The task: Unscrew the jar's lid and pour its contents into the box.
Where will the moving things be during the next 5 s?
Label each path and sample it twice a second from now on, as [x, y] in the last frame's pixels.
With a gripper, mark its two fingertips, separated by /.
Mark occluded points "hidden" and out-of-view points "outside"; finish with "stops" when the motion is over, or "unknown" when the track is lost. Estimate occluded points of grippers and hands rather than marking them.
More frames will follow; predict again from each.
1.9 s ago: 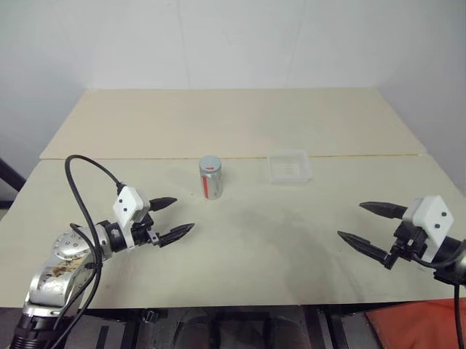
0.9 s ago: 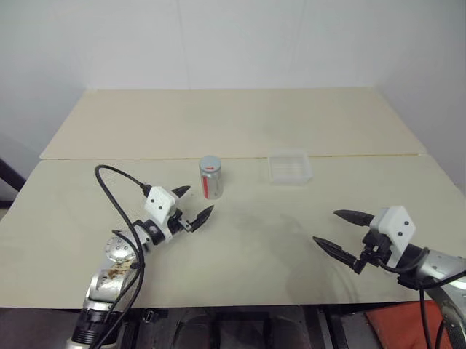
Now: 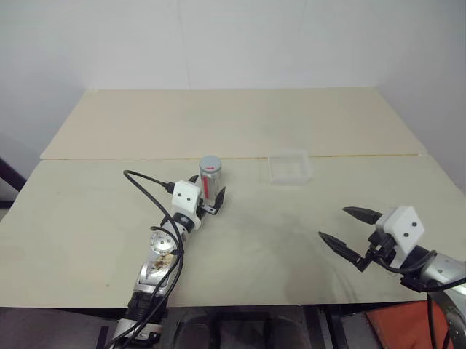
silver jar with red stripe: [211, 180] [211, 180] [211, 180] [220, 185] [229, 189] [242, 197] [246, 200] [248, 200] [252, 204] stops
grey lid with red mark: [210, 164] [210, 164] [210, 164] [220, 168] [229, 173] [244, 182] [248, 185] [250, 185] [256, 190] stops
left gripper: [199, 174]/[226, 186] [202, 172]/[227, 184] [205, 171]/[228, 181] [215, 176]/[234, 185] [226, 180]/[241, 188] [238, 190]/[252, 201] [241, 193]/[255, 205] [244, 193]/[257, 205] [249, 196]/[263, 210] [252, 197]/[267, 212] [250, 194]/[264, 209]
right gripper: [318, 232]/[342, 209] [319, 236]/[343, 213] [319, 238]/[343, 215] [280, 207]/[307, 187] [241, 177]/[271, 159] [231, 184]/[259, 165] [229, 185]/[257, 167] [234, 188]/[251, 172] [244, 201]/[248, 177] [248, 208]/[242, 180] [262, 196]/[265, 160]

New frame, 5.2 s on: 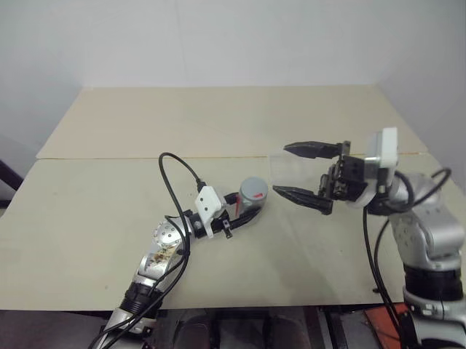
silver jar with red stripe: [250, 201] [254, 194] [254, 192] [256, 194] [258, 198] [259, 203] [261, 204] [266, 204] [267, 204] [266, 203] [260, 200]
grey lid with red mark: [254, 189] [256, 179] [257, 178] [259, 180] [261, 185] [263, 190] [265, 192] [271, 192] [272, 192] [270, 191] [264, 187]
left gripper: [248, 193]/[261, 207] [249, 186]/[264, 199] [249, 184]/[265, 197] [251, 186]/[266, 199] [254, 190]/[269, 204] [257, 195]/[272, 209] [259, 196]/[273, 212] [263, 196]/[278, 211] [264, 196]/[279, 211] [263, 195]/[277, 210] [258, 192]/[271, 206]
right gripper: [272, 187]/[283, 148] [236, 173]/[269, 158] [236, 180]/[267, 164] [239, 180]/[267, 165] [246, 191]/[261, 171] [254, 202]/[255, 177] [261, 206]/[257, 176] [266, 204]/[270, 167] [247, 192]/[271, 164] [247, 191]/[277, 169] [258, 198]/[287, 178]

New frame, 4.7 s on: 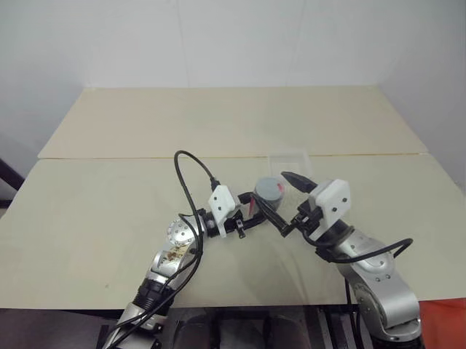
silver jar with red stripe: [266, 201] [257, 198] stops
grey lid with red mark: [269, 189] [260, 186] [259, 187] [262, 189] [264, 189] [264, 190] [264, 190] [264, 190] [265, 189] [266, 185] [269, 173]
left gripper: [263, 193]/[276, 209] [254, 190]/[268, 205] [253, 191]/[266, 205] [256, 193]/[269, 207] stops
right gripper: [250, 193]/[281, 172] [262, 202]/[291, 182] [252, 202]/[279, 178] [240, 191]/[268, 169] [245, 190]/[274, 171] [255, 198]/[283, 178] [264, 207]/[291, 185] [266, 208]/[291, 185] [254, 200]/[277, 179] [249, 192]/[272, 172] [252, 178]/[274, 161]

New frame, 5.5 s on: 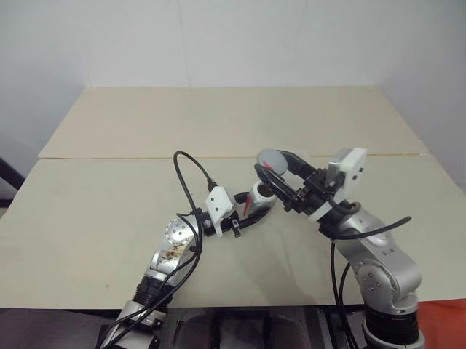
silver jar with red stripe: [258, 201] [258, 196] [256, 192] [256, 173] [269, 138] [281, 129] [281, 129] [279, 115] [277, 100] [275, 114] [259, 123]
grey lid with red mark: [272, 162] [325, 219] [330, 245] [330, 246] [333, 248] [335, 249] [336, 248] [335, 248] [335, 247] [333, 246] [331, 245]
left gripper: [257, 193]/[271, 207] [256, 188]/[269, 202] [254, 185]/[267, 198] [251, 168]/[264, 179] [269, 136]/[277, 134] [284, 130]/[291, 124] [284, 129]/[292, 124] [281, 115]/[287, 106] [277, 100]/[282, 89] [274, 112]/[284, 108] [255, 120]/[268, 122]
right gripper: [255, 164]/[276, 151] [309, 219]/[331, 211] [314, 244]/[336, 234] [314, 229]/[343, 216] [316, 216]/[350, 205] [321, 215]/[357, 206] [324, 216]/[361, 209] stops

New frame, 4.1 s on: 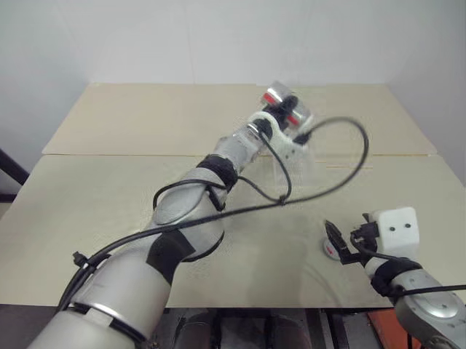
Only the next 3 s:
silver jar with red stripe: [288, 107] [271, 116] [255, 125] [233, 159] [228, 173] stops
left gripper: [289, 106]/[296, 97] [270, 114]/[280, 111] [251, 121]/[265, 125] [227, 153]/[243, 159] [220, 168]/[238, 174] [209, 177]/[227, 190] [197, 184]/[215, 207]
right gripper: [325, 220]/[363, 214] [324, 219]/[361, 212] [322, 218]/[358, 211] [319, 215]/[355, 208] [314, 213]/[349, 203] [314, 222]/[345, 207] [314, 235]/[343, 213]

